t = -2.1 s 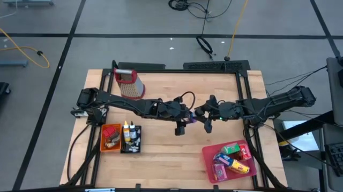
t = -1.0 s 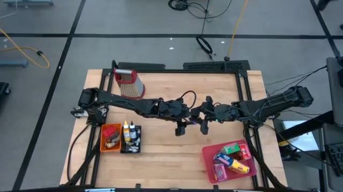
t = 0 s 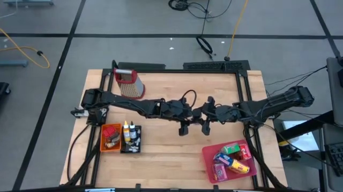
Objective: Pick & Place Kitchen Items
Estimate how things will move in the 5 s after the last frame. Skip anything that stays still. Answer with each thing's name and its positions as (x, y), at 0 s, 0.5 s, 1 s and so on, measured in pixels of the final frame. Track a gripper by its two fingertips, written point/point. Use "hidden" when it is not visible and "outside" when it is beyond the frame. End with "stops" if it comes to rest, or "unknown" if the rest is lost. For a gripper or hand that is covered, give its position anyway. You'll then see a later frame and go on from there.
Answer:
purple bottle with black cap: (196, 117) (198, 116) (199, 117) (199, 118) (183, 119) (152, 126) (129, 130) (117, 136) (116, 134) (115, 131) (114, 129)
robot's left gripper: (197, 115)/(198, 121) (198, 116)/(199, 121) (199, 116)/(199, 121) (198, 116)/(199, 121) (184, 118)/(184, 123) (150, 124)/(152, 129) (128, 128)/(131, 132) (111, 135)/(115, 138) (107, 134)/(111, 136) (108, 128)/(112, 130) (110, 126)/(114, 128)
robot's right gripper: (190, 118)/(192, 111) (192, 117)/(194, 108) (193, 118)/(195, 106) (196, 114)/(198, 101) (200, 113)/(203, 102) (199, 116)/(202, 105) stops

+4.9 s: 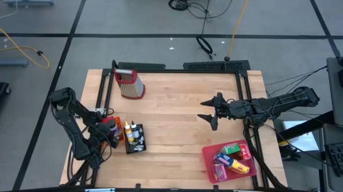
robot's left gripper: (110, 126)/(114, 128) (112, 128)/(118, 132) (114, 131)/(121, 138) (124, 146)/(128, 156) (134, 156)/(135, 168) (135, 156)/(137, 167) (130, 150)/(134, 160) (136, 147)/(140, 157) (139, 123)/(143, 135) (140, 109)/(142, 120) (137, 102)/(139, 112)
robot's right gripper: (198, 115)/(200, 104) (197, 116)/(200, 106) (197, 116)/(199, 105) (197, 116)/(199, 105) (196, 116)/(199, 105) (196, 116)/(199, 105) (196, 116)/(199, 105) (196, 115)/(199, 104) (198, 113)/(201, 102) (206, 107)/(208, 97) (209, 103)/(212, 94)

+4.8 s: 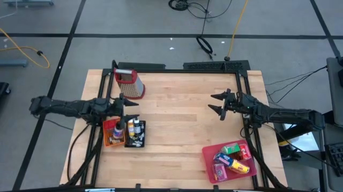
robot's right gripper: (208, 104)/(211, 96) (209, 107)/(212, 98) (209, 109)/(211, 101) (211, 111)/(212, 102) stops

